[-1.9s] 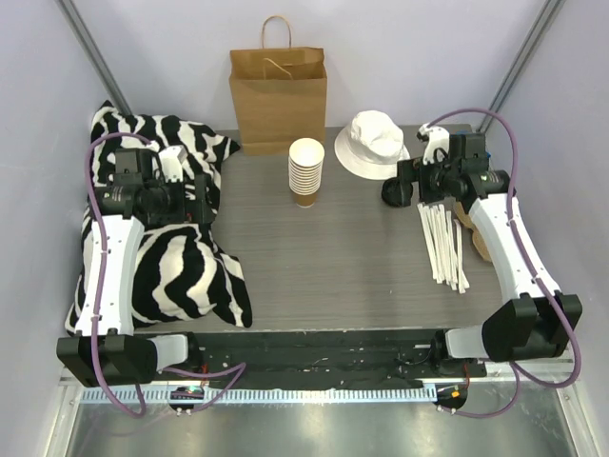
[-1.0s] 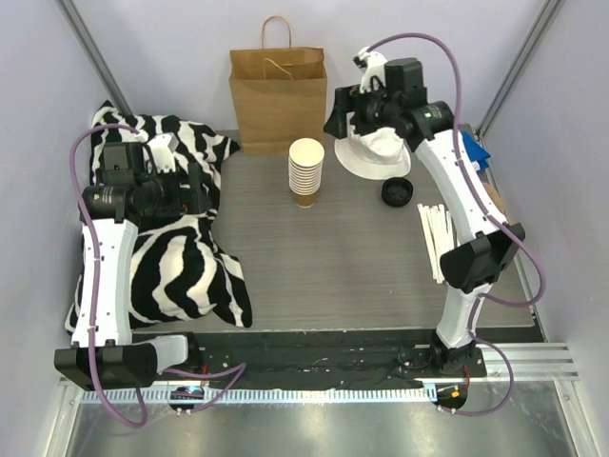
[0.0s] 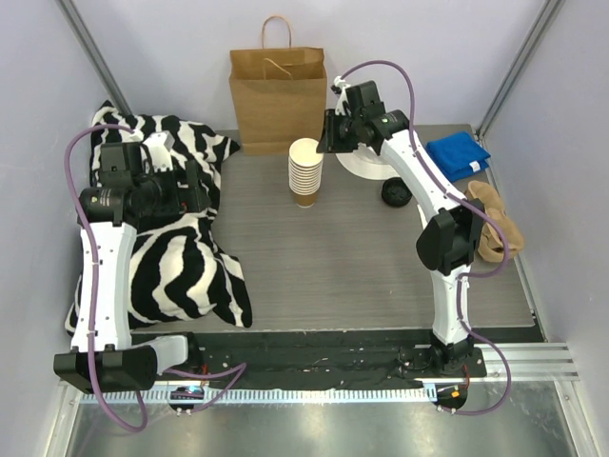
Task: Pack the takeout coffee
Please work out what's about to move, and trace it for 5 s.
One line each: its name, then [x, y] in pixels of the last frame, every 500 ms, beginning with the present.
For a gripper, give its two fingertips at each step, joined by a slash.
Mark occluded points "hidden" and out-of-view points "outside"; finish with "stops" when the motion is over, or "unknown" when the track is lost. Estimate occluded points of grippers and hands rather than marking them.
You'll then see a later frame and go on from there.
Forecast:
brown paper cup: [306, 159] [305, 158] [304, 153] [309, 122] [315, 196] [312, 250] [312, 262] stops
robot's left gripper: [175, 204]/[209, 201] [174, 206]/[208, 202] [174, 206]/[208, 202] [176, 207]/[210, 202] [180, 206]/[214, 205] [198, 220]/[227, 222] [200, 218]/[229, 221] [201, 217]/[230, 220] [206, 212]/[233, 213] stops
robot's right gripper: [317, 151]/[324, 151] [319, 147]/[319, 147] [320, 142]/[320, 142] [328, 113]/[328, 113] [331, 167]/[332, 167] [321, 246]/[321, 246] [320, 249]/[321, 247] [334, 218]/[350, 207] [411, 168]/[430, 170] [407, 184]/[424, 188] [410, 188]/[414, 189]

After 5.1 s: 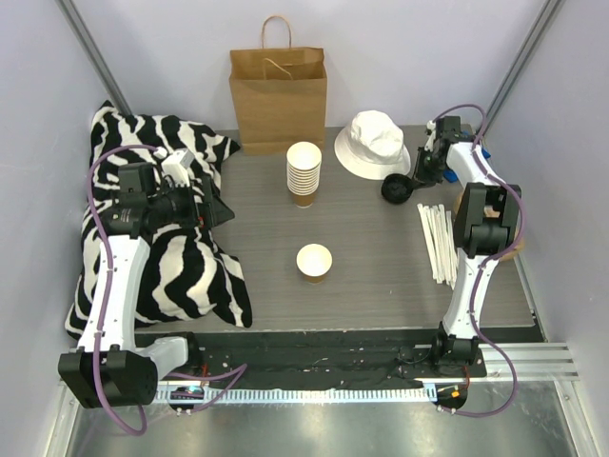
black plastic lid: [397, 188] [397, 179] [385, 185] [363, 217] [342, 262] [320, 267] [310, 249] [311, 242] [311, 238] [312, 242] [312, 244]
robot's left gripper: [206, 213]/[233, 213] [207, 212]/[233, 213] [211, 211]/[236, 217] [274, 223]/[281, 264] [325, 260]/[317, 301] [321, 272]/[321, 281] [298, 247]/[302, 253] [308, 250]/[311, 252] [310, 243]/[313, 244] [309, 245]/[312, 246] [272, 215]/[287, 218]
robot's right gripper: [411, 187]/[413, 188] [413, 183]/[413, 183] [402, 178]/[402, 178] [350, 253]/[350, 253] [332, 277]/[332, 277] [327, 273]/[329, 271] [349, 207]/[359, 198] [337, 226]/[347, 212] [321, 234]/[331, 225] [320, 239]/[322, 237] [325, 245]/[326, 245]

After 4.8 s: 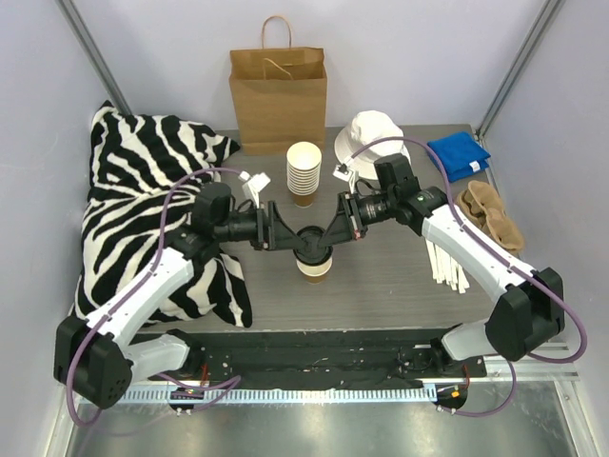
black plastic lid: [312, 245] [312, 242] [312, 241] [312, 243] [313, 245] [313, 246] [313, 248] [313, 249] [313, 253] [312, 259] [313, 258]
robot's left gripper: [294, 241]/[303, 241] [277, 226]/[290, 230] [290, 238]/[299, 242] [296, 238]/[301, 240] [297, 241]/[301, 243] [297, 242]/[300, 243] [298, 243]/[298, 243] [296, 245]/[296, 245] [299, 241]/[299, 241] [304, 249]/[305, 249] [304, 246]/[304, 247]
robot's right gripper: [321, 243]/[322, 243] [322, 243]/[323, 244] [320, 240]/[321, 240] [320, 242]/[321, 243] [320, 244]/[321, 245] [318, 244]/[319, 245] [318, 245]/[319, 245] [318, 244]/[328, 250] [341, 239]/[353, 239] [348, 252]/[351, 252] [346, 255]/[347, 254]

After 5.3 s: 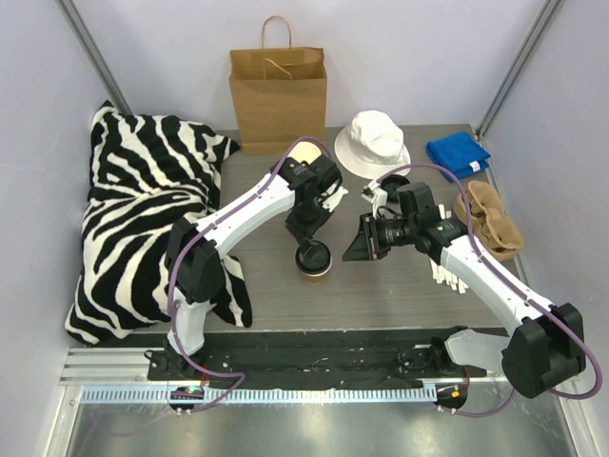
robot's left gripper: [305, 246]/[305, 247] [306, 248]/[306, 248] [307, 246]/[307, 247] [306, 247]/[306, 247] [303, 247]/[303, 247] [301, 249]/[301, 249] [301, 249]/[301, 249] [301, 249]/[301, 249] [301, 249]/[302, 250] [296, 240]/[304, 244] [279, 227]/[299, 225]
robot's right gripper: [343, 258]/[345, 257] [339, 258]/[340, 257] [336, 258]/[337, 258] [332, 259]/[334, 258] [330, 259]/[331, 258] [322, 261]/[323, 260] [318, 260]/[319, 259] stops

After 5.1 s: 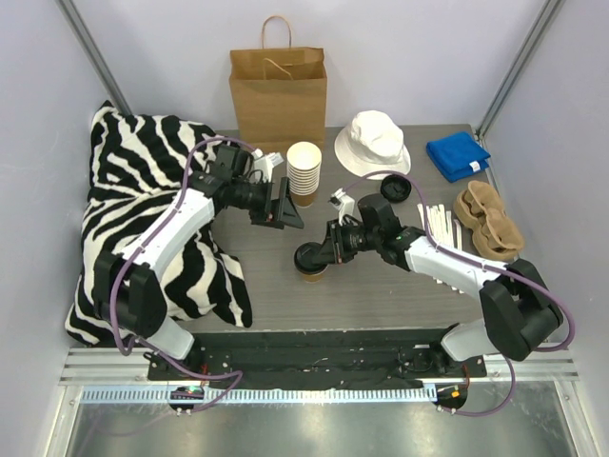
robot's left gripper: [284, 226]/[303, 224] [293, 224]/[307, 221] [296, 233]/[305, 229] [307, 236]/[308, 236] [307, 251]/[307, 251] [308, 250]/[308, 250] [306, 244]/[306, 244] [309, 246]/[309, 246] [308, 256]/[308, 256] [307, 252]/[307, 252] [313, 249]/[313, 249]
robot's right gripper: [313, 260]/[315, 260] [309, 258]/[312, 257] [309, 267]/[311, 267] [310, 261]/[311, 261] [311, 261]/[311, 261] [312, 260]/[312, 260] [312, 258]/[312, 258] [314, 257]/[314, 257] [313, 260]/[313, 260] [313, 257]/[313, 257] [310, 248]/[310, 248]

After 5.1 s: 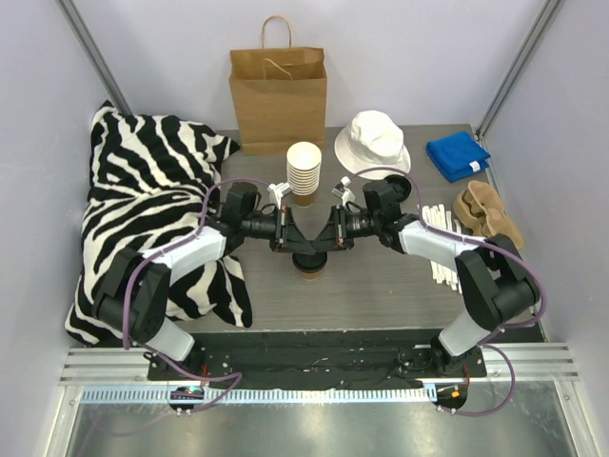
brown paper cup: [309, 261] [309, 261] [311, 258] [314, 253] [316, 252] [317, 252] [317, 252] [318, 251] [316, 249] stops
black plastic lid: [309, 257] [309, 257] [311, 254] [314, 249] [316, 248] [317, 248] [317, 247] [318, 245] [316, 243] stops
robot's left gripper: [313, 250]/[314, 250] [309, 259]/[309, 259] [317, 258]/[317, 257] [308, 273]/[309, 273] [305, 264]/[307, 264] [308, 243]/[309, 243] [313, 249]/[313, 248] [314, 247]/[314, 247] [314, 246]/[314, 246] [312, 244]/[313, 243] [313, 232]/[314, 232]
robot's right gripper: [310, 250]/[311, 250] [311, 255]/[311, 255] [312, 254]/[312, 254] [312, 252]/[313, 252] [312, 250]/[313, 250] [314, 246]/[316, 247] [321, 253]/[322, 253] [330, 251]/[333, 251] [328, 250]/[332, 250] [330, 249]/[333, 249] [324, 233]/[328, 233]

